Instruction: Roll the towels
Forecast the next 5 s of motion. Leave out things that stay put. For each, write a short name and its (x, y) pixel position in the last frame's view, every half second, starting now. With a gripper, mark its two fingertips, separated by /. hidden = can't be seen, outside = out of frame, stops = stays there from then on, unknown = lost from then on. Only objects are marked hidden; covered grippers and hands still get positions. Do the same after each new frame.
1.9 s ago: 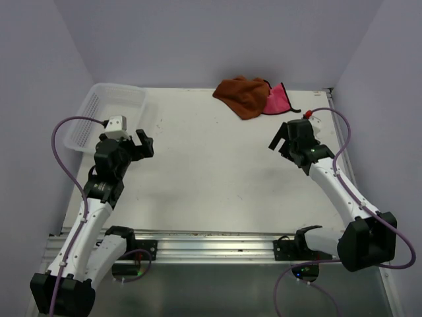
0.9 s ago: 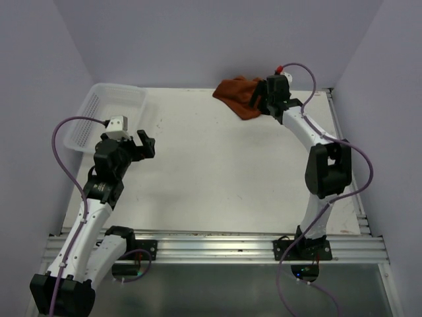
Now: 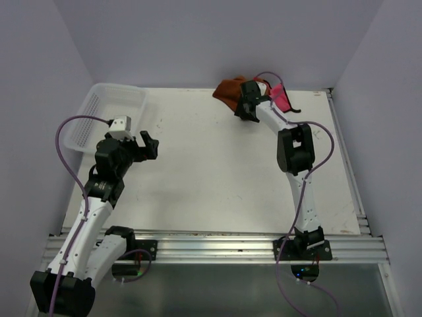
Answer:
brown towel: (243, 96) (239, 102) (232, 120) (224, 137) (218, 151) (218, 151) (218, 151) (218, 151) (218, 150) (217, 142) (197, 160)
robot's left gripper: (134, 141)/(157, 141) (136, 142)/(159, 142) (135, 141)/(158, 141) (132, 141)/(155, 140) (159, 147)/(179, 152) (189, 195)/(206, 202) (203, 198)/(216, 206) (202, 200)/(211, 206) (205, 204)/(208, 206) (200, 187)/(200, 187) (158, 155)/(158, 155)
robot's right gripper: (240, 116)/(252, 119) (246, 119)/(246, 119) (231, 89)/(231, 89) (213, 173)/(223, 168) (255, 149)/(266, 150) (265, 157)/(275, 161) (266, 159)/(275, 163) (265, 160)/(275, 164) (266, 160)/(275, 164) (266, 160)/(275, 164) (258, 158)/(268, 163)

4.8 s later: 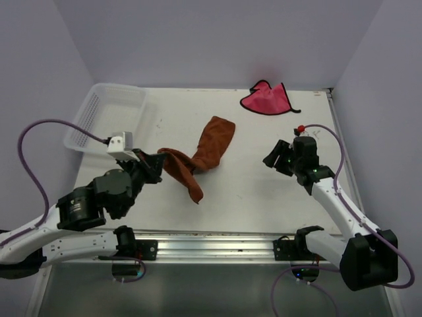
brown towel: (201, 155) (190, 168) (183, 174) (186, 161) (203, 154) (227, 170) (226, 172) (226, 172) (226, 172) (225, 172) (218, 170)
robot's left gripper: (165, 154)/(165, 154) (152, 155)/(152, 155) (146, 152)/(146, 152) (125, 142)/(125, 142) (137, 152)/(137, 152) (154, 170)/(154, 170) (158, 172)/(158, 172) (162, 170)/(162, 170) (162, 169)/(162, 169) (163, 169)/(163, 169) (157, 157)/(157, 157)
robot's right gripper: (264, 160)/(275, 165) (233, 156)/(244, 161) (218, 159)/(226, 162) (240, 144)/(240, 144) (294, 128)/(294, 128) (288, 137)/(288, 137) (281, 132)/(288, 138) (289, 156)/(292, 159) (285, 155)/(289, 159) (284, 156)/(284, 156) (294, 145)/(294, 145)

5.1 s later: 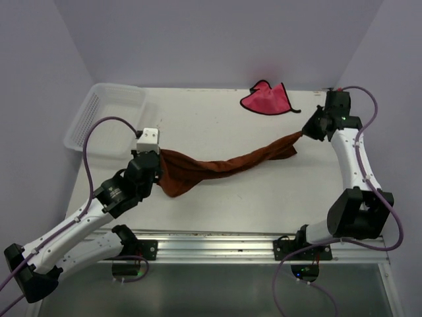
brown towel: (218, 165) (239, 157) (245, 159) (229, 149) (220, 153) (231, 158) (239, 169) (246, 182) (246, 182) (246, 182) (251, 179)
robot's left gripper: (155, 153)/(155, 153) (156, 149)/(156, 149) (173, 169)/(173, 169) (145, 148)/(145, 148) (132, 141)/(132, 141) (128, 141)/(128, 141) (135, 147)/(136, 147) (170, 170)/(172, 171) (170, 157)/(178, 163) (175, 166)/(183, 172) (190, 187)/(192, 189)
robot's right gripper: (303, 133)/(303, 133) (314, 119)/(314, 119) (312, 117)/(312, 117) (317, 114)/(317, 114) (316, 135)/(316, 135) (331, 130)/(331, 130) (335, 138)/(335, 138) (319, 146)/(319, 146) (314, 141)/(314, 141) (314, 140)/(314, 140) (318, 141)/(318, 141)

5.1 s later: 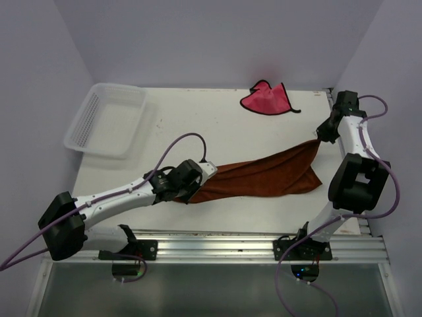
brown towel: (253, 178) (253, 177) (252, 177) (248, 176) (241, 168) (233, 152) (233, 151) (235, 164) stops
robot's left gripper: (189, 191)/(191, 194) (189, 187)/(195, 193) (193, 183)/(193, 183) (183, 162)/(183, 162) (168, 149)/(168, 149) (154, 132)/(154, 132) (137, 134)/(137, 134) (143, 133)/(143, 133) (164, 127)/(164, 127) (161, 143)/(161, 143) (160, 143)/(160, 143)
robot's right gripper: (320, 139)/(320, 139) (323, 140)/(323, 140) (323, 141)/(323, 141) (323, 141)/(323, 141) (321, 134)/(321, 134) (324, 117)/(324, 117) (339, 125)/(339, 125) (334, 131)/(334, 131) (316, 132)/(316, 132) (313, 145)/(313, 145) (316, 155)/(316, 155)

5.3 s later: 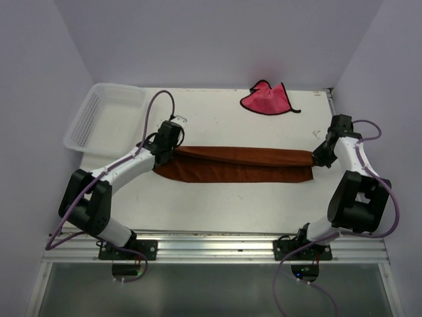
robot's left gripper: (162, 149)/(162, 149) (164, 157)/(164, 157) (165, 158)/(165, 158) (165, 160)/(165, 160) (161, 159)/(161, 159) (160, 159)/(160, 159) (160, 165)/(160, 165) (154, 161)/(166, 168) (149, 150)/(163, 152) (146, 156)/(160, 157) (145, 157)/(154, 156)
robot's right gripper: (315, 164)/(315, 164) (313, 173)/(313, 173) (310, 169)/(319, 177) (301, 160)/(302, 160) (298, 170)/(298, 170) (298, 169)/(299, 170) (297, 169)/(299, 170) (296, 167)/(299, 170) (281, 159)/(282, 159) (253, 168)/(254, 168) (253, 171)/(253, 171)

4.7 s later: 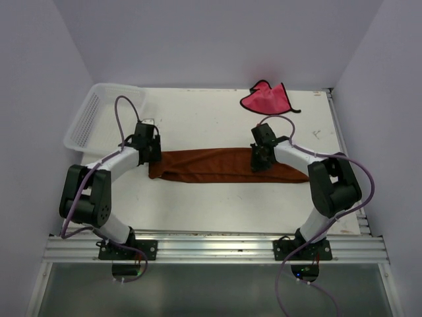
robot's left gripper: (143, 158)/(157, 157) (151, 156)/(153, 156) (150, 143)/(150, 143) (149, 144)/(149, 144) (147, 145)/(147, 145) (147, 156)/(147, 156) (148, 149)/(148, 149) (142, 153)/(148, 151) (144, 136)/(154, 133) (153, 137)/(165, 138) (152, 140)/(164, 141)
robot's right gripper: (253, 170)/(254, 170) (253, 171)/(253, 171) (253, 171)/(253, 171) (253, 171)/(253, 171) (253, 171)/(253, 171) (253, 171)/(253, 171) (252, 170)/(252, 170) (251, 170)/(252, 170) (256, 163)/(261, 163) (299, 162)/(308, 167) (306, 170)/(315, 176)

